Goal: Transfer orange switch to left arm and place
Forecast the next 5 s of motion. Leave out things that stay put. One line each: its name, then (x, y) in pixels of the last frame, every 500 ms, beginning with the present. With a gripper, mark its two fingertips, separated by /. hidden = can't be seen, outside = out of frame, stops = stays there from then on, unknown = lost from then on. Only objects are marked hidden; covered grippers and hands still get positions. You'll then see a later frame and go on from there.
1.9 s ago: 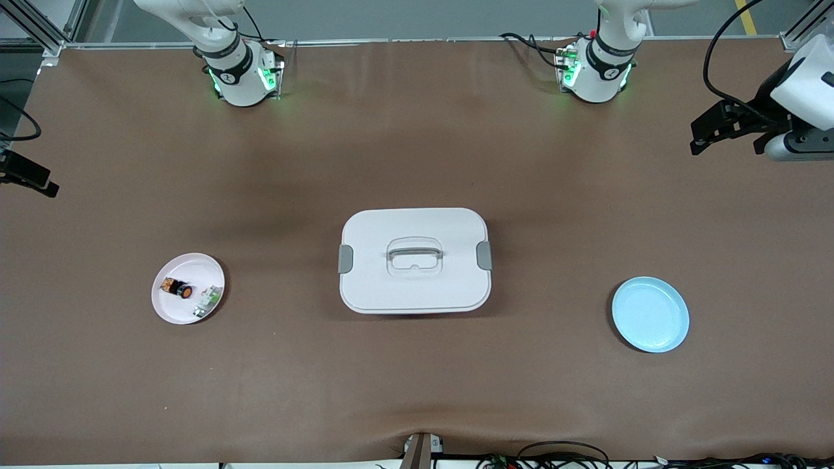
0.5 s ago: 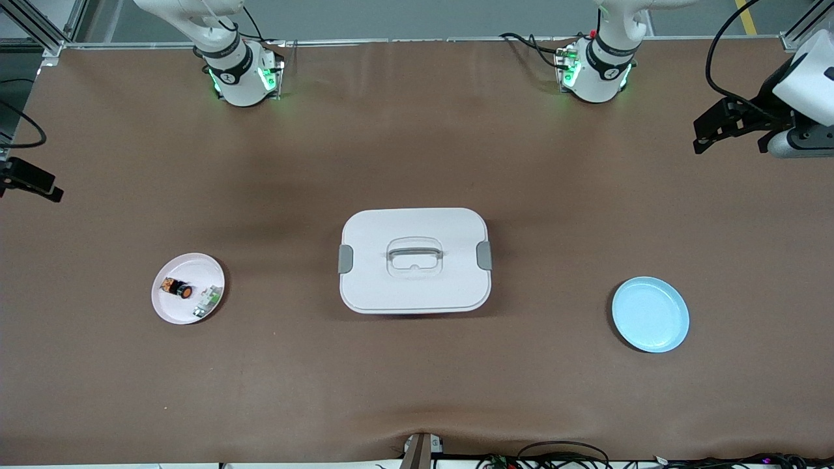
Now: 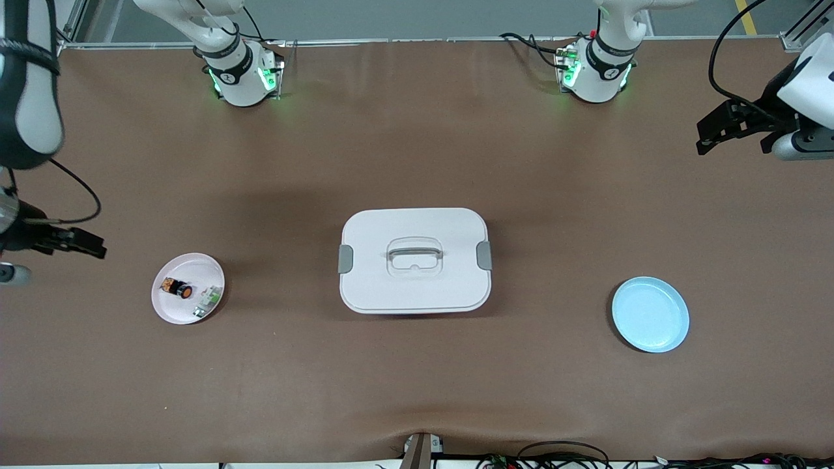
robot's left gripper: (701, 150)/(759, 149) (695, 158)/(752, 157) (690, 167)/(747, 166) (688, 171)/(744, 170) (684, 173)/(740, 172) (679, 174)/(734, 173) stops
robot's right gripper: (53, 249)/(101, 253) (109, 272)/(148, 277) (135, 282)/(167, 289) (148, 283)/(176, 294) (151, 284)/(179, 296) (155, 283)/(183, 295) (159, 283)/(186, 295) (161, 284)/(188, 296) (166, 284)/(190, 294) (168, 285)/(189, 294) (158, 280)/(181, 287)

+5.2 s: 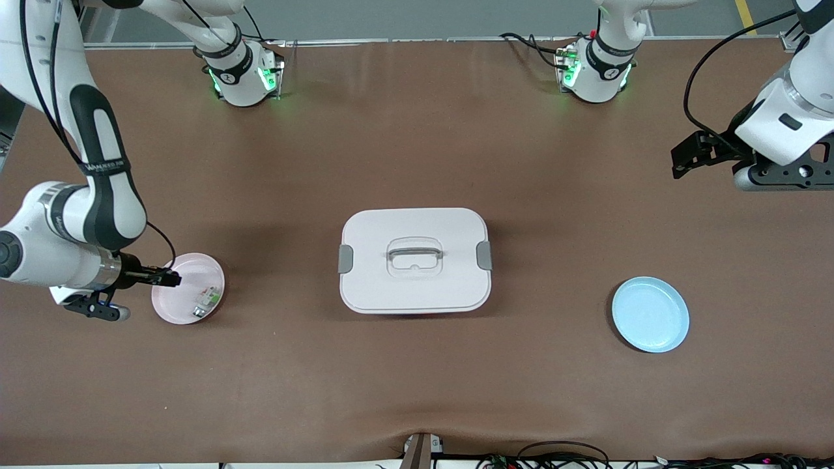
orange and black switch: (167, 276) (185, 259) (229, 249) (279, 240) (331, 236) (376, 229) (416, 222) (438, 216) (445, 214) stops
robot's left gripper: (677, 174)/(731, 174) (676, 174)/(730, 174) (668, 177)/(723, 178) (653, 174)/(708, 178) (613, 170)/(667, 170) (562, 170)/(613, 173) (514, 161)/(563, 171) (481, 177)/(526, 190) (468, 196)/(509, 212) (457, 205)/(494, 218) (447, 203)/(482, 216)
robot's right gripper: (152, 273)/(176, 279) (169, 253)/(195, 262) (218, 241)/(240, 255) (275, 230)/(292, 251) (331, 227)/(342, 253) (381, 222)/(388, 253) (420, 215)/(424, 246) (446, 210)/(448, 240) (447, 209)/(450, 240) (455, 205)/(457, 235) (455, 205)/(457, 235)

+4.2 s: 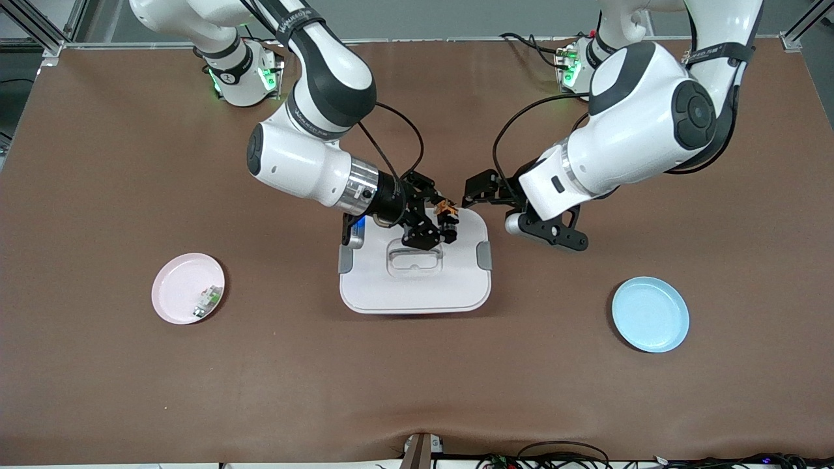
orange and black switch: (447, 214) (448, 214) (449, 214) (450, 214) (450, 214) (450, 214) (451, 216) (466, 224) (515, 234) (562, 244) (601, 257)
robot's left gripper: (465, 202)/(505, 216) (453, 203)/(489, 216) (446, 204)/(480, 216) (443, 209)/(472, 219) (441, 211)/(464, 219) (442, 212)/(456, 217) (442, 212)/(456, 216) (452, 214)/(466, 218) (501, 228)/(515, 230) (555, 237)/(570, 238) (591, 249)/(606, 252)
robot's right gripper: (451, 207)/(453, 238) (455, 205)/(457, 235) (455, 205)/(457, 236) (454, 205)/(457, 236) (454, 205)/(457, 236) (455, 205)/(457, 236) (455, 204)/(457, 235) (451, 199)/(455, 240) (436, 198)/(447, 235) (352, 197)/(377, 222) (278, 205)/(311, 218)

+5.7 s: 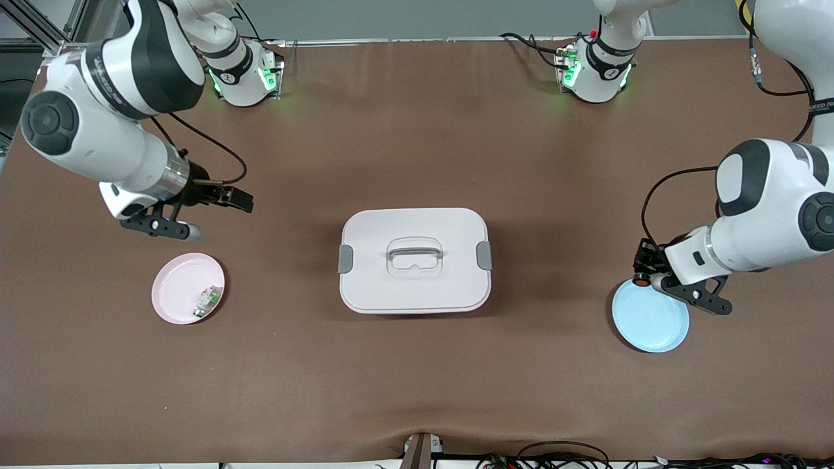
orange and black switch: (644, 274) (655, 289) (659, 298) (662, 305) (659, 308) (656, 312) (654, 313) stops
robot's left gripper: (637, 264)/(651, 270) (650, 280)/(663, 289) (654, 292)/(664, 304) (662, 299)/(669, 312) (658, 303)/(663, 316) (657, 310)/(661, 323) (656, 309)/(659, 322) (652, 304)/(656, 325) (660, 301)/(670, 337) (657, 297)/(672, 336) (653, 291)/(676, 329)
robot's right gripper: (210, 200)/(249, 207) (163, 185)/(204, 190) (119, 174)/(160, 181) (79, 164)/(122, 173) (58, 163)/(102, 173) (55, 164)/(99, 174) (53, 166)/(97, 176) (23, 171)/(67, 184) outside/(48, 176) (2, 174)/(54, 176) (8, 187)/(60, 189)

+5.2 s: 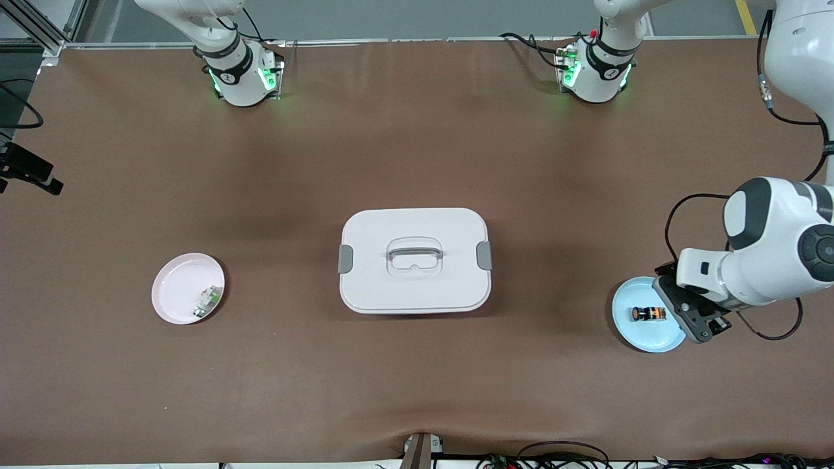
robot's left gripper: (657, 287)/(682, 325) (652, 270)/(689, 299) (646, 262)/(693, 276) (663, 261)/(714, 260) (693, 250)/(748, 244) (709, 222)/(764, 212) (719, 177)/(776, 171) (709, 147)/(765, 142) (696, 143)/(750, 142) stops

